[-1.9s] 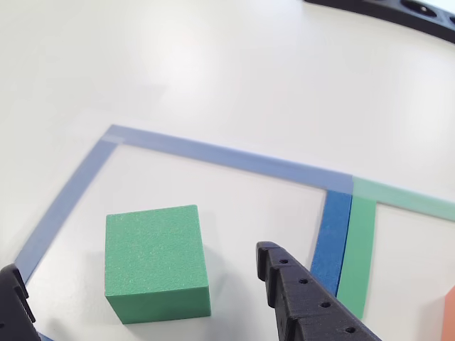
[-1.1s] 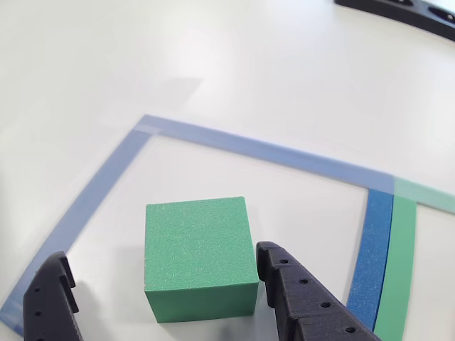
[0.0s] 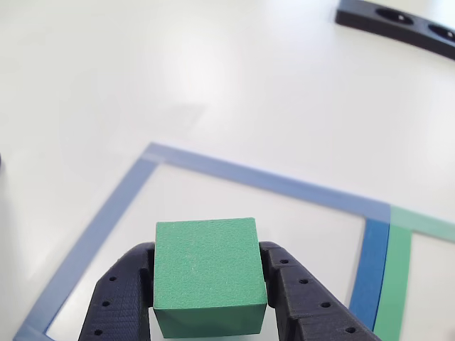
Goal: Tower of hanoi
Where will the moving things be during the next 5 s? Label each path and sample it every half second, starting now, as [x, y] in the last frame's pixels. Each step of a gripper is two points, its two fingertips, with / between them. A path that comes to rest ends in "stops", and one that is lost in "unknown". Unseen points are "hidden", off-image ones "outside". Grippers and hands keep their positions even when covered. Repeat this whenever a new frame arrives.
small blue cube: hidden hidden [439, 281] [406, 207] [381, 139] [407, 164] [444, 225] [454, 228] [454, 227] [454, 239] hidden
large purple block: hidden hidden [424, 279] [393, 209] [365, 146] [386, 178] [423, 244] [447, 247] [453, 244] [454, 253] [454, 245]

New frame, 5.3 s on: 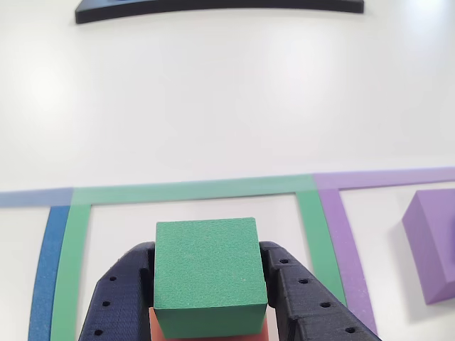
green block: [209, 278] [206, 285] [198, 307] [169, 252] [140, 198] [96, 196] [24, 270] [2, 325] hidden hidden hidden
small blue cube: hidden hidden [440, 249] [368, 195] [295, 141] [240, 123] [208, 167] [195, 191] [192, 197] [191, 224] [190, 246]
large purple block: [454, 244] [452, 251] [427, 270] [357, 211] [286, 153] [232, 135] [201, 187] [189, 220] [186, 234] [184, 256] [183, 276]
black gripper: [151, 244]/[263, 244] [137, 245]/[261, 244] [116, 247]/[261, 244] [161, 247]/[261, 244] [205, 247]/[261, 244] [173, 246]/[261, 244] [98, 248]/[261, 244] [81, 250]/[261, 244] stops

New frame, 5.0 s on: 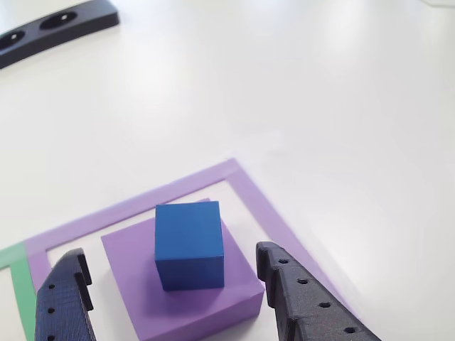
green block: hidden hidden hidden hidden hidden hidden [78, 261] [160, 205] [225, 157] [215, 221] [217, 277]
small blue cube: [190, 246] [196, 259] [204, 262] [214, 257] [223, 254] stops
large purple block: [183, 276] [189, 288] [191, 292] [191, 292] [191, 291] [224, 310] [247, 211] [305, 166] [354, 148] [390, 200] [421, 250]
black gripper: [80, 250]/[261, 244] [94, 248]/[261, 244] [120, 247]/[262, 244] [154, 245]/[263, 244] [181, 244]/[264, 244] stops

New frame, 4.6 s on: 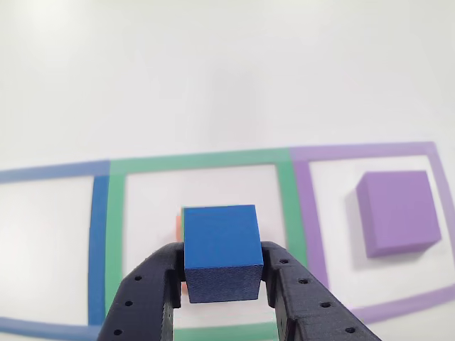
green block: [212, 238] [218, 286] [220, 287] [223, 288] [224, 287] [223, 295] [223, 317] [196, 290] [159, 205] [106, 204] [44, 235]
small blue cube: [223, 254] [223, 254] [223, 254] [223, 254] [223, 254] [222, 264] [222, 289] [188, 281] [152, 198] [95, 198] [60, 198]
large purple block: [398, 214] [427, 259] [437, 260] [447, 261] [454, 258] [452, 265] [446, 285] [387, 256] [299, 161] [239, 141] [175, 146]
black gripper: [181, 244]/[264, 244] [181, 244]/[264, 244] [181, 244]/[264, 244] [181, 244]/[264, 244] [181, 244]/[264, 244] [163, 245]/[263, 244] [119, 247]/[261, 244] [208, 246]/[261, 244] [223, 247]/[261, 244] [177, 245]/[261, 244] [111, 249]/[261, 244]

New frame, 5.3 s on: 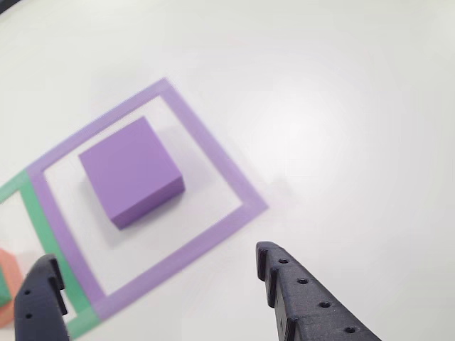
large purple block: [132, 173] [132, 215] [132, 209] [122, 227] [128, 243] [137, 254] [140, 269] [159, 276] [170, 275] [178, 273] [181, 272]
black gripper: [53, 256]/[261, 244] [0, 273]/[261, 244] [0, 273]/[261, 244] [0, 273]/[261, 244] [0, 273]/[261, 244] [0, 273]/[261, 244] [0, 273]/[261, 244] [0, 273]/[261, 244] [58, 254]/[261, 244] [80, 250]/[262, 244] [88, 249]/[262, 244]

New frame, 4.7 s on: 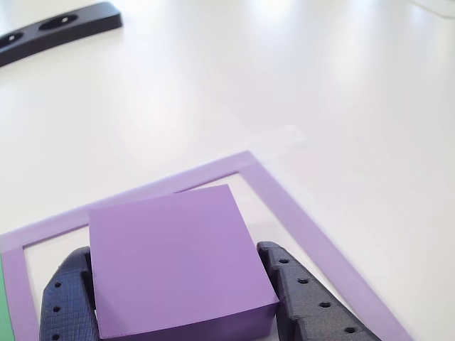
green block: hidden hidden hidden hidden hidden [310, 216] [382, 277] [454, 338] hidden hidden hidden
small blue cube: hidden hidden [40, 340] [134, 281] [228, 221] [284, 185] hidden hidden hidden hidden hidden

